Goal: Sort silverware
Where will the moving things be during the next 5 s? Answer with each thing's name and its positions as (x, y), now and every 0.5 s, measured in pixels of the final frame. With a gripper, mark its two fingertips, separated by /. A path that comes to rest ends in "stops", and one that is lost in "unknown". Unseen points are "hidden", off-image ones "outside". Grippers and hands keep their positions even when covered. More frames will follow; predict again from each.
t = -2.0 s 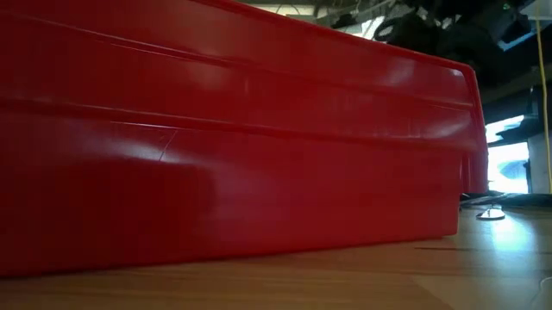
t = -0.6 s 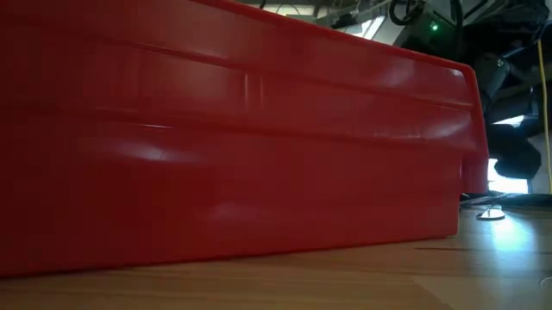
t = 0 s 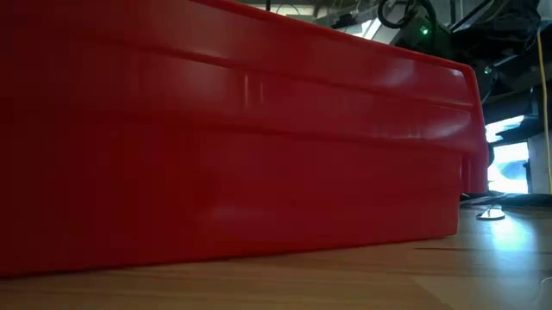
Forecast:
red plastic bin: (220, 138) (240, 139) (260, 141) (276, 142) stops

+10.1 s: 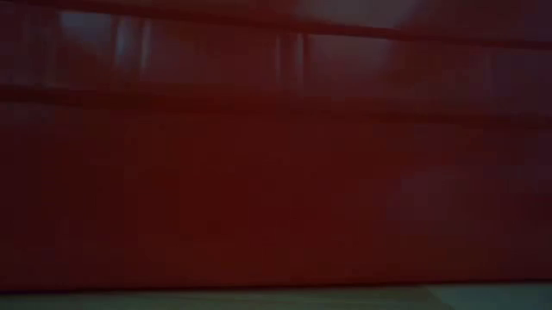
red plastic bin: (276, 142) (276, 142) (276, 142) (276, 142) (276, 142) (276, 142) (276, 142) (276, 142) (276, 142) (273, 142) (267, 127)

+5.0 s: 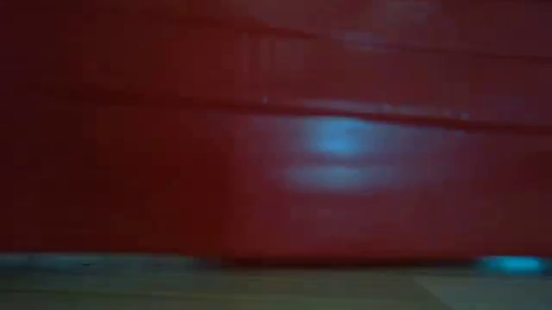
red plastic bin: (267, 127) (244, 110) (247, 97) (263, 120) (279, 143) (292, 162) stops
left gripper: outside outside (145, 21)/(141, 25) (146, 25)/(143, 29) (147, 30)/(144, 34) (147, 34)/(144, 38) (138, 46)/(135, 49) (143, 42)/(139, 45) (168, 19)/(164, 23) (215, 66)/(209, 69) (241, 92)/(235, 95)
right gripper: outside outside (306, 82)/(311, 84) (313, 105)/(319, 106) (320, 127)/(326, 129) (326, 146)/(332, 147) (321, 138)/(330, 142) (303, 106)/(312, 110) (289, 50)/(292, 59) (308, 72)/(307, 81) (317, 91)/(316, 99)

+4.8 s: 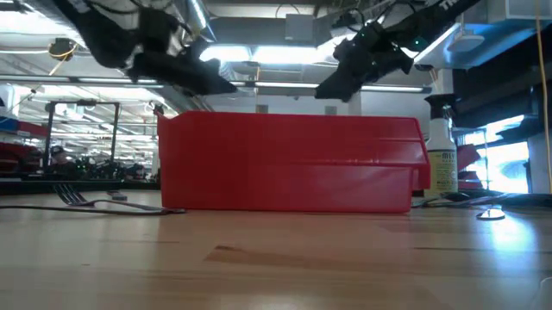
left gripper: (237, 89)/(231, 91) (248, 98)/(241, 101) (251, 104)/(245, 107) (252, 105)/(246, 108) (255, 84)/(250, 90) (239, 65)/(234, 69) (213, 42)/(207, 46) (128, 40)/(121, 43) (66, 67)/(59, 69) outside outside
right gripper: (317, 90)/(316, 98) (317, 92)/(317, 100) (319, 102)/(323, 106) (318, 102)/(323, 106) (318, 100)/(322, 104) (304, 97)/(308, 101) (288, 80)/(292, 85) (267, 28)/(271, 33) (256, 11)/(260, 17) outside outside

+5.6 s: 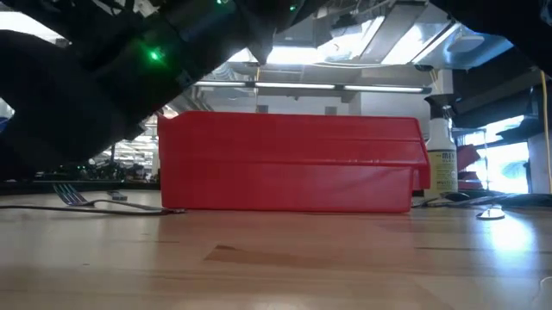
metal fork: (83, 210) (83, 210) (80, 197) (78, 183) (75, 180) (66, 169) (69, 173) (70, 174) (70, 156) (70, 110) (69, 83)
right gripper: (0, 189)/(0, 189) (17, 217)/(26, 215) (16, 217)/(23, 216) (15, 216)/(21, 217) (11, 210)/(16, 212) (0, 191)/(1, 193) (2, 193)/(6, 195) (10, 196)/(16, 197) (20, 177)/(26, 179) (30, 125)/(37, 131) (36, 95)/(44, 102)

